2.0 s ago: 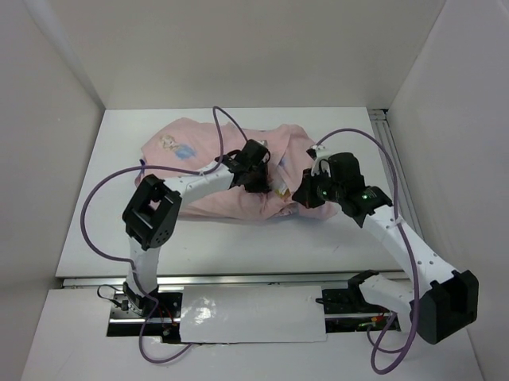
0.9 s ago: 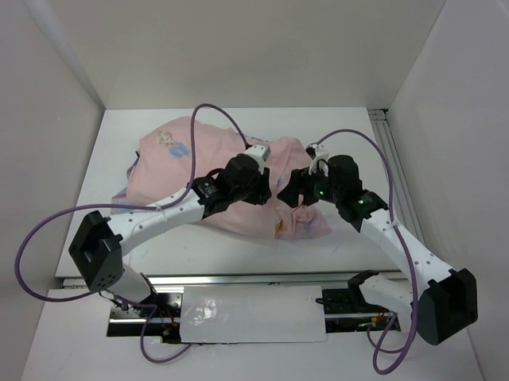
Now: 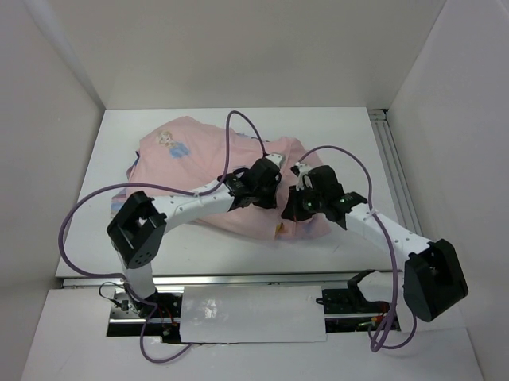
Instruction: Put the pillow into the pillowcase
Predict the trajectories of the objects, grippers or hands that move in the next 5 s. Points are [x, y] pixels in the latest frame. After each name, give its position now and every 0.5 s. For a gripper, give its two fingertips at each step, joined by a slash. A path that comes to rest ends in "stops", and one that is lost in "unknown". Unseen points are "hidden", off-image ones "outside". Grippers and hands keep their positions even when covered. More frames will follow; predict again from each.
pink and blue Elsa pillowcase: [223, 179] [224, 180] [224, 180] [223, 179] [223, 179] [222, 179] [216, 190] [215, 190] [215, 190] [212, 192] [210, 191]
white pillow with yellow trim: [218, 180] hidden [218, 180] [218, 180] [218, 180] [218, 180] [210, 188] [209, 189] [209, 189] hidden hidden
robot's left gripper: [274, 202]/[274, 202] [275, 199]/[275, 199] [271, 196]/[271, 196] [270, 181]/[270, 181] [272, 170]/[286, 172] [267, 169]/[267, 169] [257, 161]/[257, 161] [255, 163]/[266, 166] [259, 180]/[265, 182] [252, 179]/[252, 179] [253, 169]/[253, 169]
robot's right gripper: [282, 216]/[282, 216] [284, 212]/[284, 212] [285, 209]/[290, 207] [288, 207]/[303, 204] [286, 213]/[300, 209] [283, 216]/[292, 213] [274, 204]/[274, 204] [271, 201]/[271, 201] [275, 193]/[286, 189] [266, 214]/[270, 212] [256, 186]/[256, 186]

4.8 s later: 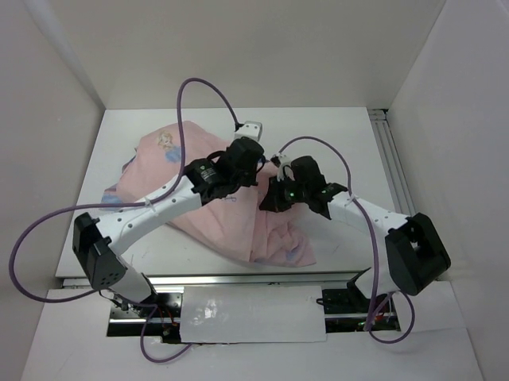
pink and blue Elsa pillowcase: [209, 194] [214, 182] [221, 179] [226, 178] [226, 178] [225, 178] [239, 174] [251, 171] stops
robot's left gripper: [251, 171]/[251, 171] [267, 160]/[267, 160] [256, 148]/[282, 155] [179, 180]/[206, 174] [127, 220]/[145, 200] [126, 225]/[141, 204] [116, 231]/[131, 209] [136, 228]/[153, 210] [171, 225]/[179, 221] [175, 226]/[191, 219] [172, 232]/[196, 224]
robot's right gripper: [260, 206]/[260, 206] [247, 170]/[247, 170] [284, 167]/[302, 172] [306, 187]/[330, 194] [312, 222]/[335, 231] [300, 220]/[312, 224] [324, 187]/[324, 187] [343, 176]/[343, 176] stops

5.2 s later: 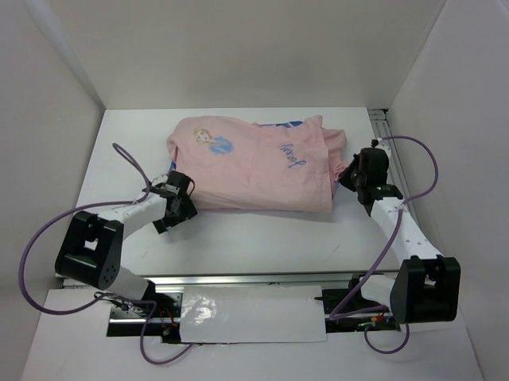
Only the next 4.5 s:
pink and blue Elsa pillowcase: [253, 166] [253, 166] [253, 166] [253, 166] [252, 156] [245, 149] [249, 138] [249, 164] [247, 190] [248, 193]
robot's left gripper: [166, 229]/[188, 218] [152, 231]/[171, 215] [162, 213]/[175, 203] [171, 209]/[171, 209] [130, 142]/[130, 142] [52, 82]/[52, 82] [7, 77]/[7, 77] [18, 58]/[18, 58] [122, 120]/[146, 112] [101, 120]/[126, 106]
robot's right gripper: [341, 175]/[341, 175] [347, 173]/[347, 173] [347, 175]/[347, 175] [348, 175]/[348, 175] [372, 129]/[372, 129] [435, 53]/[435, 53] [493, 51]/[493, 51] [457, 50]/[457, 50] [341, 127]/[365, 134] [350, 95]/[377, 105]

